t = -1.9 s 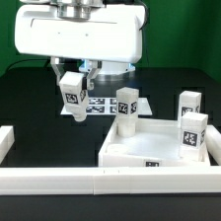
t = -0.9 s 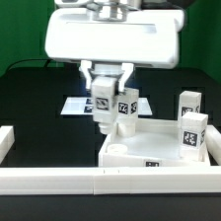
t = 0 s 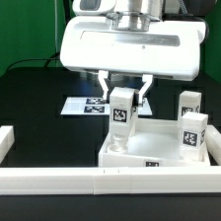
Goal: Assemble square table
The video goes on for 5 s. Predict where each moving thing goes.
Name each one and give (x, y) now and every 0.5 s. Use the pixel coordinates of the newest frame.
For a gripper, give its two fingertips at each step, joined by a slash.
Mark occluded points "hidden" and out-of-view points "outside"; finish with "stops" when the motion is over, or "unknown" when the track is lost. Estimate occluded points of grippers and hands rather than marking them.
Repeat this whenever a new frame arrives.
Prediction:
white table leg: (122, 116) (120, 120) (119, 125) (116, 126) (113, 127) (113, 127) (113, 127) (113, 127) (112, 127) (110, 126) (109, 127)
white square tabletop with legs: (155, 144) (155, 144) (155, 144) (151, 144) (147, 144) stops
gripper: (114, 103)/(133, 105) (112, 107)/(131, 109) (111, 113)/(130, 115) (103, 113)/(122, 116) (93, 112)/(132, 118) (90, 88)/(134, 91) (86, 94)/(130, 98) (87, 103)/(129, 107) (88, 109)/(130, 113) (100, 110)/(119, 112) (101, 110)/(117, 113)

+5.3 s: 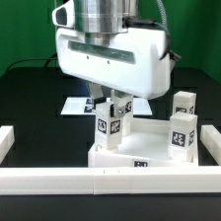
white table leg: (108, 127) (107, 128) (107, 128) (107, 128) (107, 128) (107, 128) (105, 128) (103, 129) (100, 130) (102, 131) (103, 132)
white square tabletop with legs: (146, 144) (144, 144) (144, 144) (144, 144) (144, 144) (144, 144) (143, 144) (141, 145) (139, 145) stops
gripper: (102, 110)/(114, 115) (102, 109)/(107, 116) (100, 106)/(115, 120) (89, 108)/(122, 118) (83, 110)/(125, 114) (84, 112)/(127, 112) (95, 112)/(114, 112) (93, 112)/(111, 114) (94, 112)/(106, 116) (99, 113)/(103, 119) (95, 111)/(106, 124)

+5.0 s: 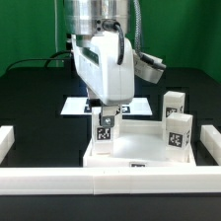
white table leg: (103, 132) (103, 132) (103, 132) (103, 132) (103, 132) (100, 133) (99, 134) (98, 135) stops
white square tabletop with legs: (139, 145) (139, 145) (139, 145) (139, 145) (139, 145) (137, 146) (135, 146) (134, 146) stops
gripper: (95, 111)/(106, 124) (86, 112)/(116, 122) (84, 117)/(127, 121) (81, 117)/(124, 118) (93, 118)/(112, 118) (91, 117)/(109, 120) (94, 118)/(104, 123) (95, 119)/(100, 127) (87, 115)/(110, 127) (78, 116)/(118, 124) (75, 119)/(120, 122)

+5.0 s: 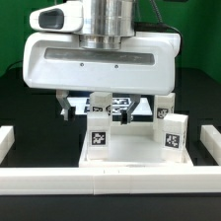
gripper: (75, 119)/(120, 122) (86, 120)/(106, 121) (87, 119)/(105, 123) (92, 121)/(101, 126) (94, 121)/(98, 126) (88, 118)/(110, 131) (80, 120)/(120, 129) (80, 120)/(125, 125) (92, 121)/(112, 124) (92, 121)/(108, 125) (94, 121)/(106, 126)

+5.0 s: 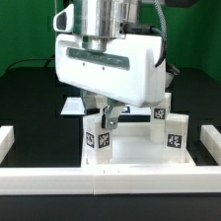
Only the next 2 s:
white table leg: (98, 140) (100, 139) (102, 139) stops
white square tabletop with legs: (133, 147) (135, 147) (137, 147) stops
gripper: (94, 121)/(106, 126) (104, 122)/(104, 127) (108, 121)/(105, 128) (102, 119)/(112, 130) (91, 117)/(124, 127)

